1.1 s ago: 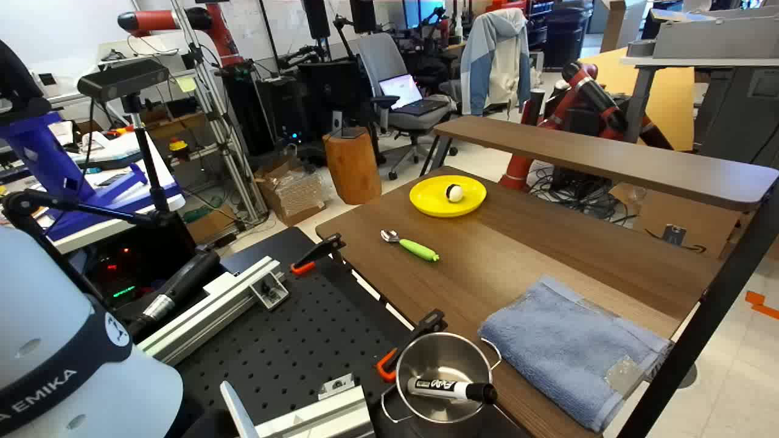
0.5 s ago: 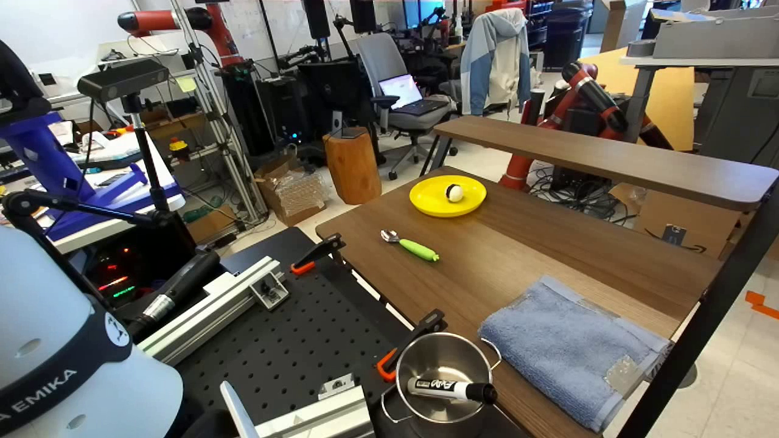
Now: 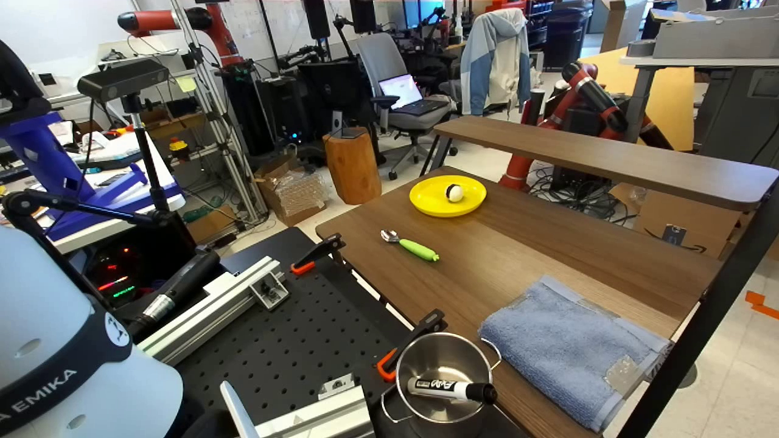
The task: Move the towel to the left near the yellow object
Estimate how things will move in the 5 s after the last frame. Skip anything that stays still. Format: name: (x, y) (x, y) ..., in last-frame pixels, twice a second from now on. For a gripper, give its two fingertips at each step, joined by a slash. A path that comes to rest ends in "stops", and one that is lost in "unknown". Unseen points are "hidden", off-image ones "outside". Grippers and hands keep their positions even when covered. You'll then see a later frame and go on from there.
blue folded towel: (573, 348) (573, 348) (573, 348) (573, 348) (573, 348) (573, 347) (573, 347) (565, 314) (553, 291) (549, 271) (541, 253)
gripper: (368, 30)/(325, 37) (439, 62)/(383, 57) (542, 143)/(472, 122) (608, 231)/(540, 192) (640, 307)/(570, 258) (622, 369)/(558, 314) (612, 375)/(553, 326) (602, 333)/(549, 293) (576, 288)/(533, 258) (573, 268)/(534, 242) (557, 252)/(523, 229)

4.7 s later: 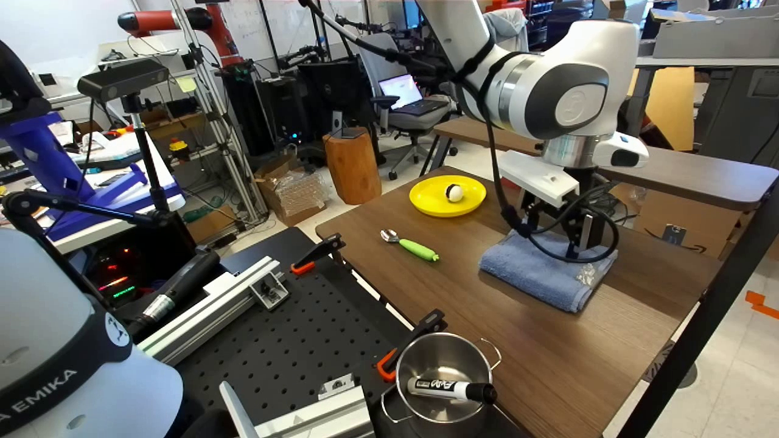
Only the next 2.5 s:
blue folded towel: (548, 264) (537, 248) (525, 239) (519, 235) stops
gripper: (570, 259)/(532, 234) (555, 248)/(521, 226) (541, 236)/(509, 217) (536, 229)/(506, 211) (530, 219)/(499, 200) (509, 185)/(474, 167)

